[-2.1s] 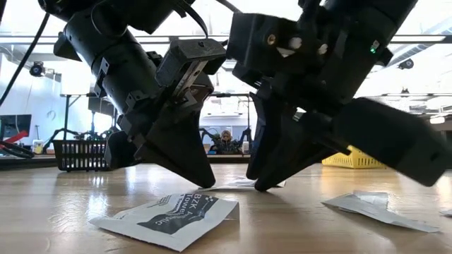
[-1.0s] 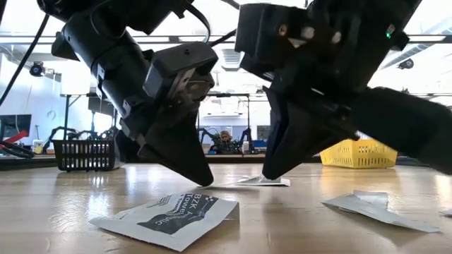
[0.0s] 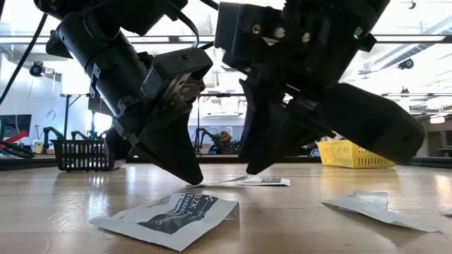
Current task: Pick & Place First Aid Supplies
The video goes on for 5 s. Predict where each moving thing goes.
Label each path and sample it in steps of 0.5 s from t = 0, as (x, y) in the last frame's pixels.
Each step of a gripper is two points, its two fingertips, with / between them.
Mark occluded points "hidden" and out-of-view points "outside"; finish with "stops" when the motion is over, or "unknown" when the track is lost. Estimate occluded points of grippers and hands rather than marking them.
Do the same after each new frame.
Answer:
wrapped adhesive bandage: (217, 182) (217, 182) (215, 181) (215, 178) (219, 178) (222, 174) (213, 174) (210, 176) (208, 177) (206, 180) (203, 182)
white antiseptic towelette packet: (263, 181) (263, 181) (263, 181) (263, 181) (272, 181) (276, 181) stops
robot's left gripper: (197, 184)/(197, 184) (197, 184)/(197, 184) (197, 184)/(197, 184) (197, 184)/(197, 183) (196, 179)/(197, 178) (192, 180)/(202, 175) (191, 181)/(200, 176) (186, 196)/(195, 190) (180, 202)/(190, 196) (169, 228)/(178, 226) (170, 230)/(179, 226)
robot's right gripper: (252, 171)/(245, 163) (244, 182)/(236, 170) (239, 181)/(234, 174) (238, 178)/(238, 178) (251, 181)/(251, 180) (252, 171)/(252, 170) (246, 171)/(246, 170) (245, 176)/(245, 176) stops

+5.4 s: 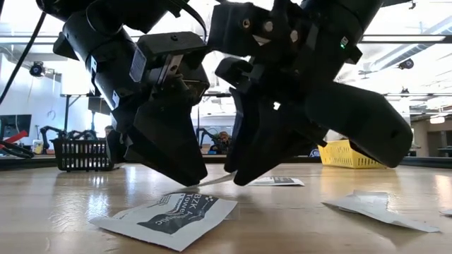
wrapped adhesive bandage: (201, 184) (198, 187) (195, 189) (192, 192) (191, 192) (189, 192) (186, 191) (184, 190) (182, 189) (195, 187) (220, 171)
robot's left gripper: (171, 229)/(180, 226) (175, 218)/(183, 214) (161, 159)/(160, 152) (169, 187)/(172, 187) (156, 210)/(160, 212) (149, 216)/(154, 218) (146, 219)/(150, 220) (150, 218)/(152, 219) (159, 197)/(159, 197) (128, 172)/(128, 172) (130, 158)/(130, 158)
robot's right gripper: (237, 181)/(229, 171) (230, 178)/(224, 169) (238, 168)/(229, 159) (230, 188)/(222, 177) (223, 189)/(213, 177) (220, 198)/(212, 187) (216, 184)/(212, 178) (210, 192)/(205, 184) (216, 201)/(213, 197) (218, 200)/(218, 200) (241, 154)/(241, 154)

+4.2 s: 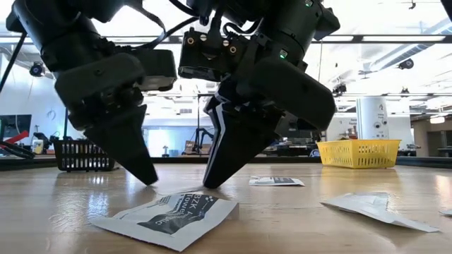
wrapped adhesive bandage: (181, 188) (205, 185) (231, 157) (252, 126) (254, 115) (246, 107) (209, 94) (199, 74) (198, 80) (188, 94) (150, 106)
robot's left gripper: (153, 181)/(153, 181) (124, 166)/(124, 166) (130, 158)/(130, 158) (131, 157)/(131, 157) (131, 153)/(131, 153) (155, 127)/(158, 126) (165, 113)/(167, 96) (196, 81)/(199, 56) (200, 74)/(201, 70) (177, 99)/(177, 99) (135, 112)/(135, 112)
robot's right gripper: (217, 201)/(217, 201) (223, 188)/(223, 188) (250, 135)/(250, 135) (274, 118)/(274, 118) (270, 100)/(270, 100) (266, 104)/(266, 104) (220, 89)/(220, 89) (218, 80)/(218, 80) (220, 83)/(220, 83) (228, 82)/(227, 81) (249, 83)/(245, 81)

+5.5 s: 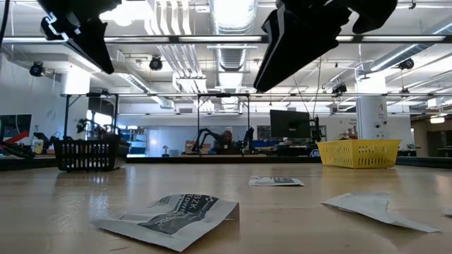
wrapped adhesive bandage: (116, 62) (101, 95) (101, 126) (101, 132) hidden hidden hidden hidden hidden hidden hidden
robot's left gripper: (112, 71)/(112, 71) (96, 104)/(96, 104) (98, 134)/(98, 134) (94, 135)/(96, 136) (90, 127)/(99, 131) (106, 90)/(114, 91) (132, 69)/(136, 62) (118, 89)/(114, 81) (78, 108)/(72, 104) (67, 111)/(60, 106) (60, 121)/(53, 117)
robot's right gripper: (261, 89)/(258, 88) (263, 88)/(261, 88) (263, 89)/(261, 88) (266, 89)/(264, 89) (279, 95)/(276, 94) (296, 102)/(292, 101) (319, 103)/(313, 104) (296, 109)/(290, 109) (267, 115)/(263, 115) (256, 114)/(252, 114) (254, 151)/(249, 150)

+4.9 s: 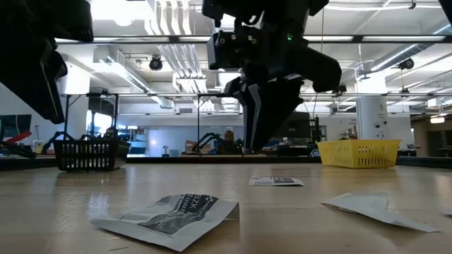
white antiseptic towelette packet: (276, 181) (276, 181) (270, 177) (280, 181) (280, 181) (280, 180) (289, 179) (279, 154) (273, 104) (308, 100) (341, 120)
robot's right gripper: (256, 149)/(251, 148) (256, 173)/(250, 171) (258, 185)/(252, 183) (250, 162)/(244, 162) (264, 177)/(257, 176) (263, 179)/(258, 178) (272, 175)/(272, 175) (273, 145)/(273, 145) (272, 91)/(272, 91) (309, 89)/(309, 89) (345, 110)/(345, 110)

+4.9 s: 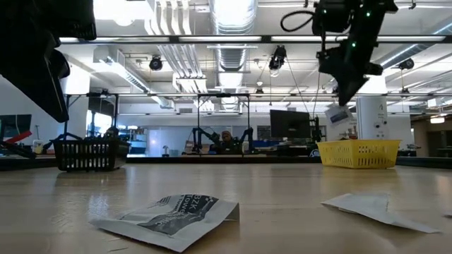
white antiseptic towelette packet: (338, 115) (352, 138) (355, 142) stops
robot's left gripper: (64, 118)/(58, 113) (65, 118)/(59, 112) (65, 118)/(59, 112) (65, 118)/(59, 112) (97, 84)/(82, 67) (117, 81)/(97, 62) (152, 68)/(133, 46) (262, 57)/(265, 44) (316, 71)/(321, 66) (356, 88)/(356, 88) (355, 166)/(355, 166)
robot's right gripper: (341, 105)/(341, 105) (354, 128)/(354, 128) (359, 133)/(359, 133) (354, 130)/(358, 129) (349, 114)/(355, 113) (342, 92)/(345, 95) (325, 27)/(325, 34) (326, 6)/(324, 14) (326, 33)/(326, 38) (322, 33)/(322, 38) (321, 34)/(321, 38)

